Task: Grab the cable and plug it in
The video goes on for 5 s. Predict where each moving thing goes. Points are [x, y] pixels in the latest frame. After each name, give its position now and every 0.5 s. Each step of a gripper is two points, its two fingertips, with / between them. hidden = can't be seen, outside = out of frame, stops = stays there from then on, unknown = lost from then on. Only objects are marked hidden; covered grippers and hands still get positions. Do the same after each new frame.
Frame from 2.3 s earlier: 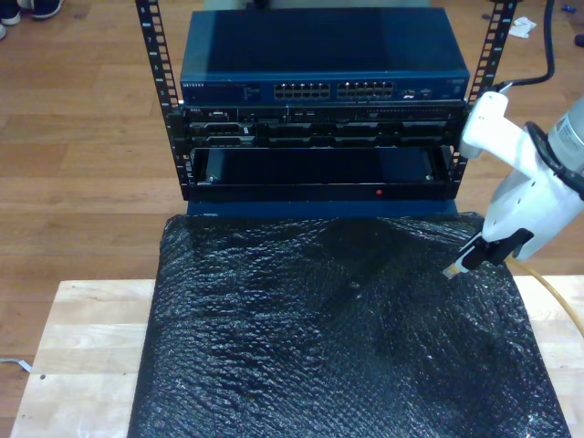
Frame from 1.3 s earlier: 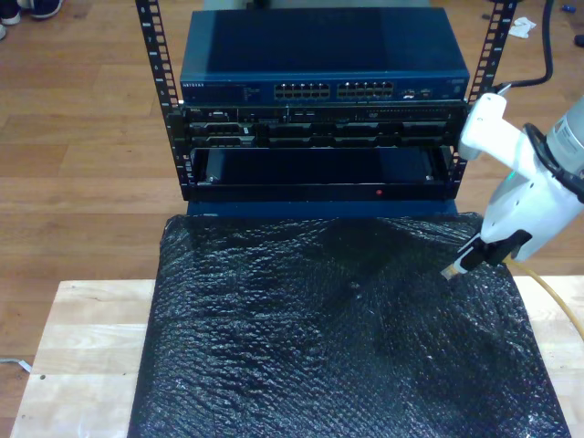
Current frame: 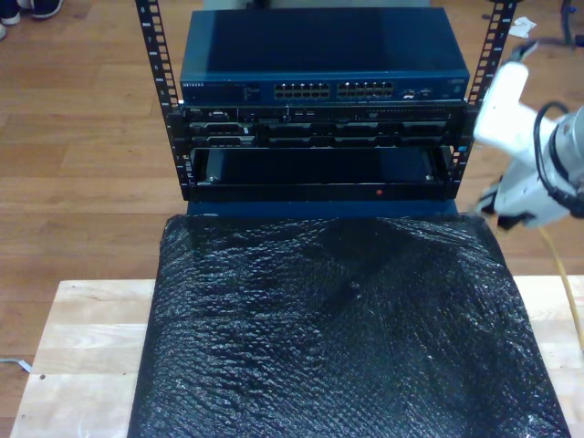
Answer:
yellow ethernet cable: [550, 245] [538, 238] [526, 231] [514, 227] [503, 228] [497, 231] [492, 229] [487, 222] [483, 217] stops
robot's right gripper: [499, 202]/[501, 195] [495, 115]/[497, 107] [465, 83]/[467, 75] [400, 100]/[401, 92] [394, 129]/[394, 122] [390, 123]/[390, 116] [390, 112]/[390, 105] [388, 122]/[389, 115] [395, 107]/[397, 100] [396, 109]/[397, 103] [405, 102]/[406, 97]

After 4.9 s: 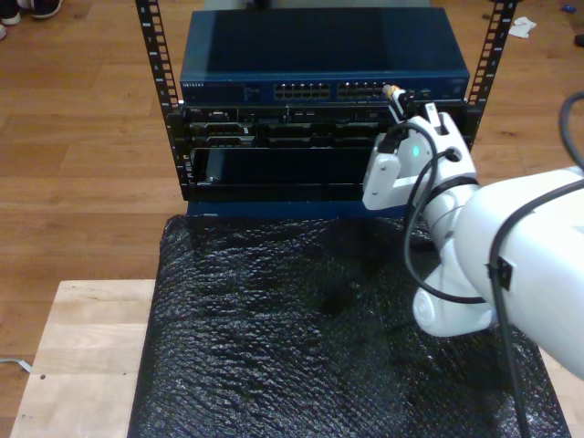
yellow ethernet cable: [482, 219] [477, 221] [471, 224] stops

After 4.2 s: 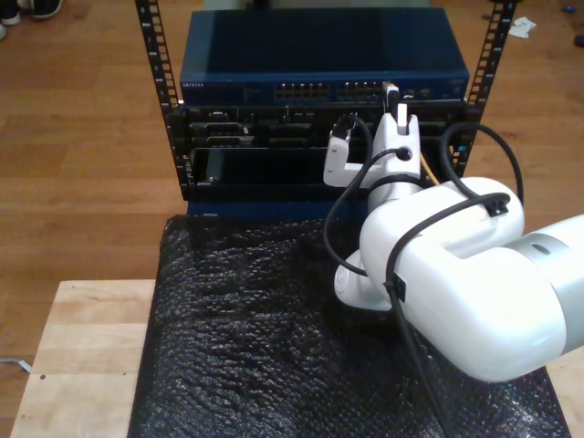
robot's right gripper: [394, 99]/[395, 94] [394, 103]/[395, 99] [398, 102]/[399, 98] [395, 99]/[396, 95] [391, 95]/[393, 91] [393, 101]/[395, 94] [392, 117]/[397, 97] [416, 128]/[424, 92] [487, 141]/[488, 89] outside outside

